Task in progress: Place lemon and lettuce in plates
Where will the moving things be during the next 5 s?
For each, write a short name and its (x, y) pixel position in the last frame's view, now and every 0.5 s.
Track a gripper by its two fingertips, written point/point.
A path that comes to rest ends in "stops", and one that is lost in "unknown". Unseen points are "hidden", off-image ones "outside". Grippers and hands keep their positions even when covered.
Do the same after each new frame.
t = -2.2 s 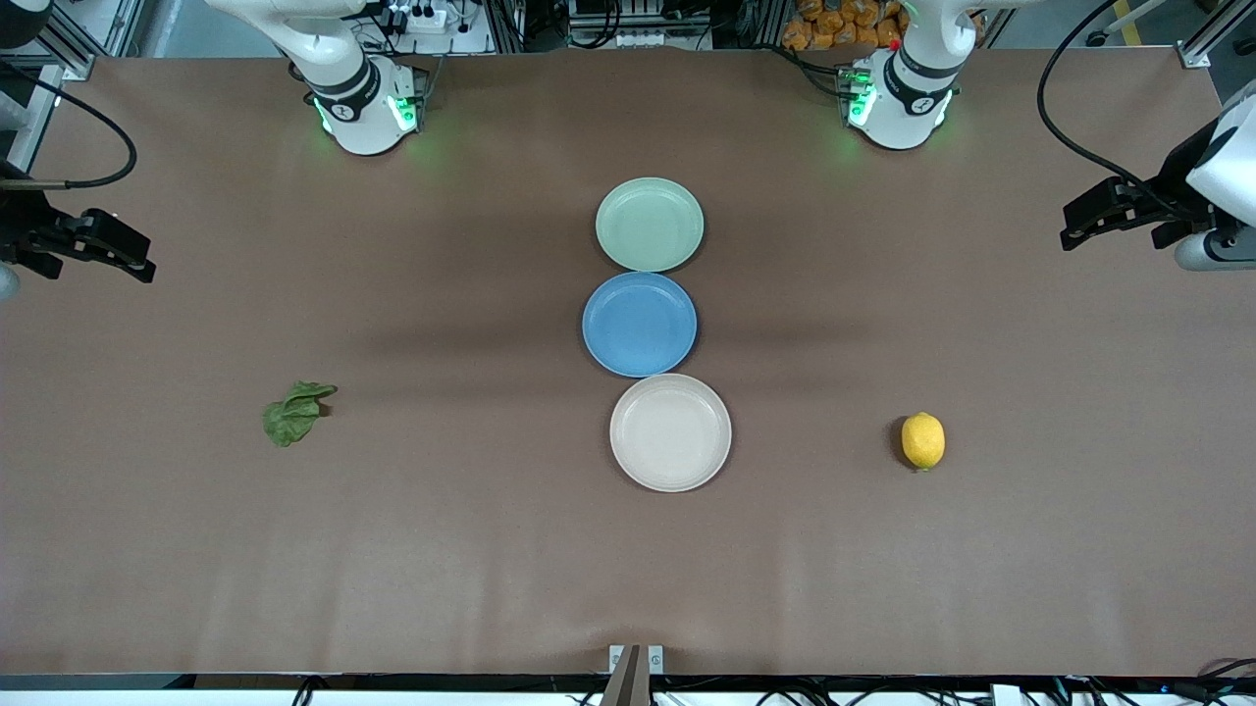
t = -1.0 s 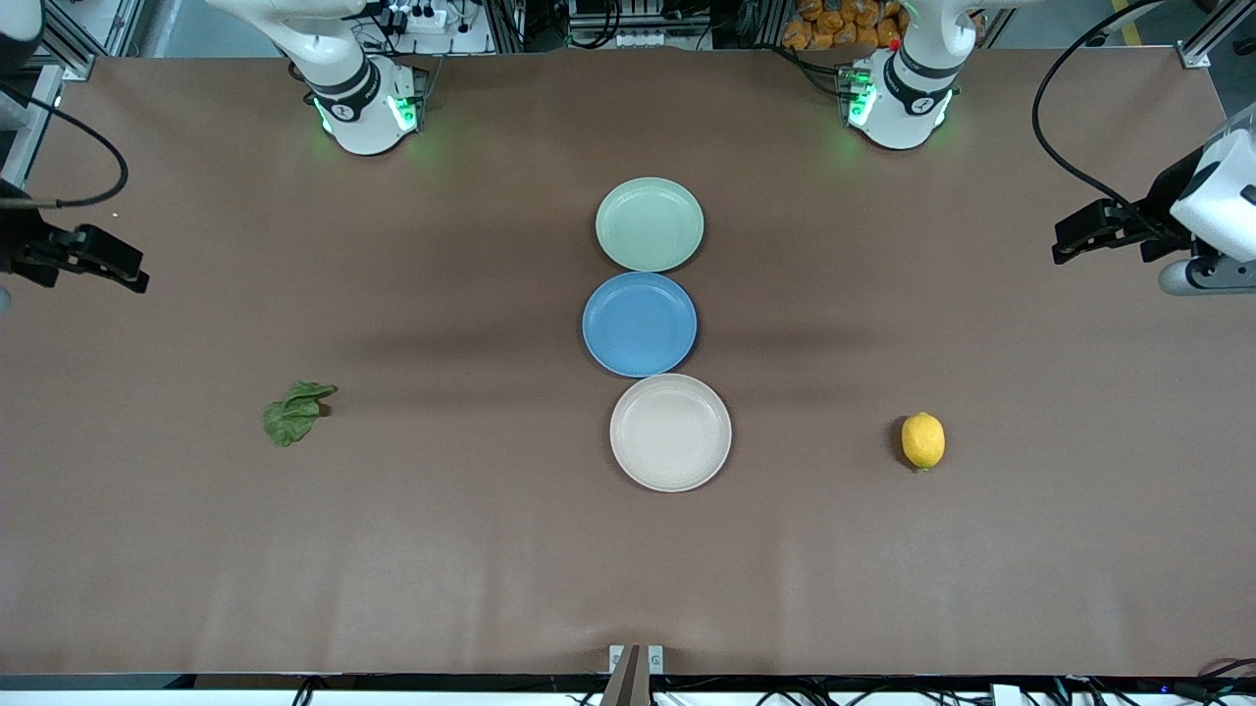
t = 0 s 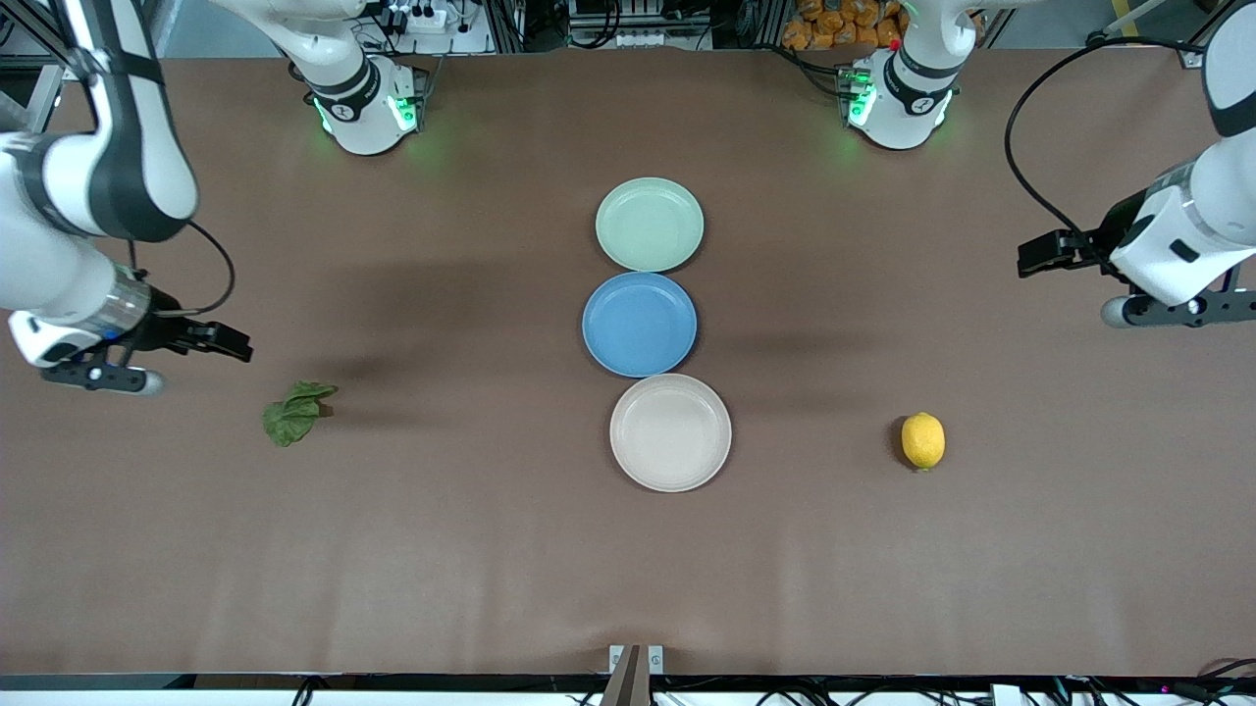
green lettuce leaf: (296, 412) (296, 412) (296, 412) (295, 412) (281, 408) (293, 386) (401, 333) (526, 270) (621, 210) (631, 216) (641, 221)
robot's left gripper: (1022, 271)/(1097, 268) (986, 282)/(1059, 276) (981, 293)/(1046, 287) (974, 312)/(1028, 308) (950, 359)/(1003, 354) (934, 389)/(987, 384) (917, 404)/(968, 400) (913, 418)/(961, 415) (906, 423)/(953, 420) (901, 429)/(947, 426) (898, 436)/(942, 433)
robot's right gripper: (190, 349)/(247, 356) (240, 377)/(289, 385) (255, 400)/(303, 408) (274, 409)/(312, 416) (285, 413)/(288, 414) (275, 391)/(277, 391) (400, 346)/(402, 346) (545, 258)/(546, 258) (611, 208)/(613, 208) (630, 228)/(634, 228) (625, 223)/(659, 231)

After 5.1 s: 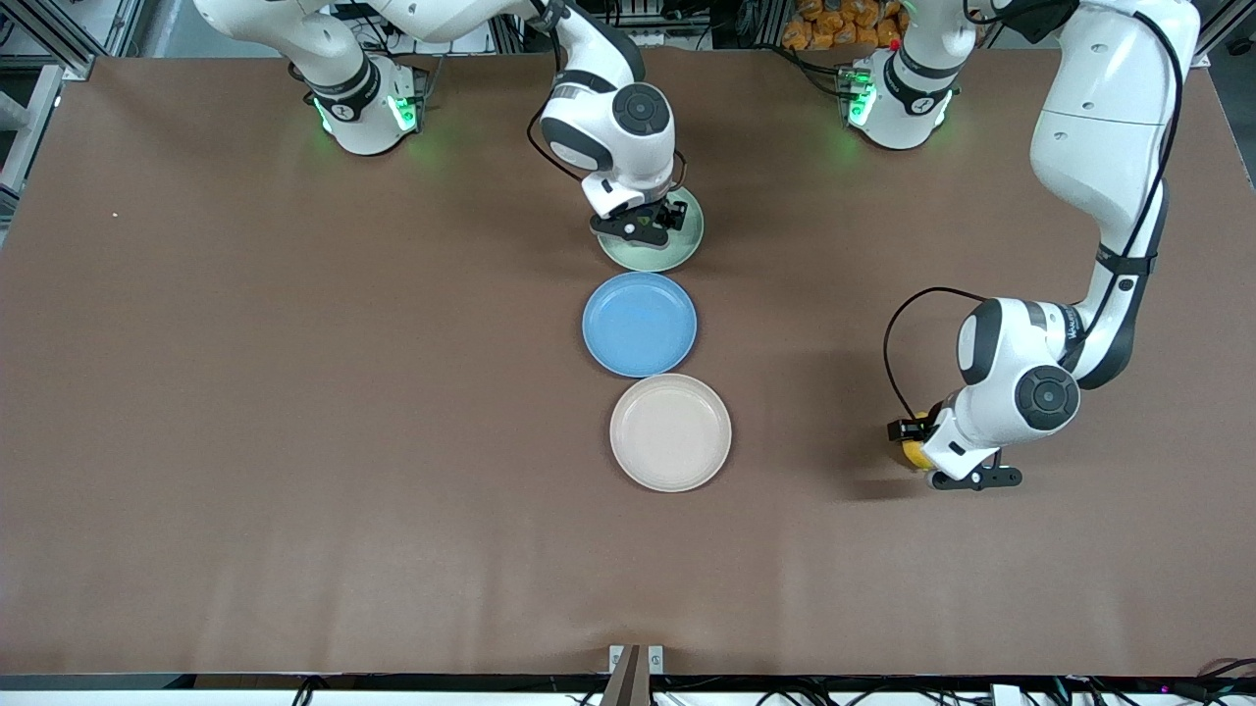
yellow lemon: (922, 441) (921, 442) (919, 445) (937, 451) (956, 456) (910, 434) (865, 412) (775, 404) (721, 418) (690, 429) (667, 437)
robot's left gripper: (897, 436)/(941, 433) (899, 442)/(938, 439) (898, 445)/(934, 443) (917, 455)/(955, 455) (945, 457)/(988, 458) (936, 434)/(983, 435) (846, 412)/(890, 407) (759, 407)/(800, 398) (704, 424)/(742, 413) (666, 436)/(702, 428) (646, 436)/(679, 430)
robot's right gripper: (624, 221)/(662, 230) (586, 230)/(636, 244) (530, 283)/(582, 298) (429, 329)/(486, 340) (280, 344)/(342, 346) (138, 333)/(212, 336) (74, 292)/(158, 298) (21, 261)/(109, 271) (25, 279)/(110, 288) (36, 280)/(121, 288) (45, 281)/(130, 288)

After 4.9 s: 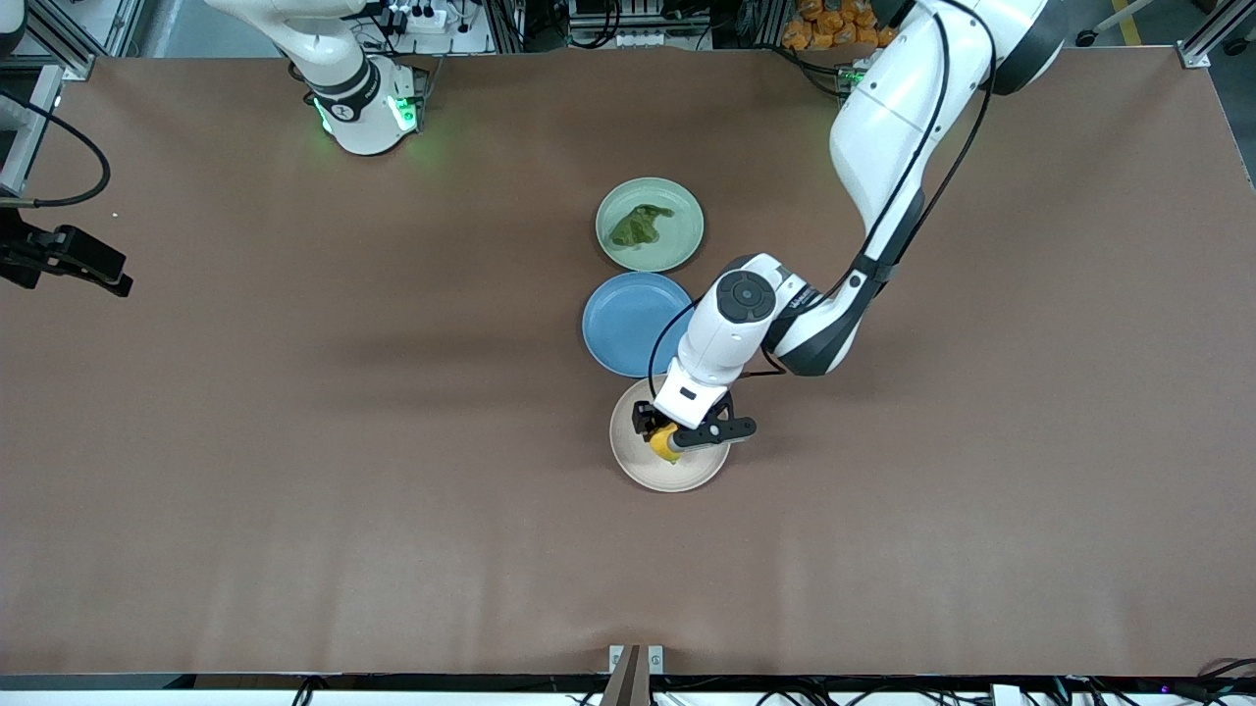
robot's left gripper: (646, 436)/(680, 430) (646, 435)/(679, 429) (649, 434)/(692, 426) (661, 444)/(710, 434) (707, 433)/(766, 416) (847, 407)/(908, 382) (982, 288)/(1048, 268) (1020, 261)/(1090, 247) (1032, 250)/(1105, 238) (1055, 251)/(1129, 241) (1051, 251)/(1126, 241)
robot's right gripper: (40, 281)/(125, 289) (64, 282)/(148, 287) (83, 282)/(165, 284) stops

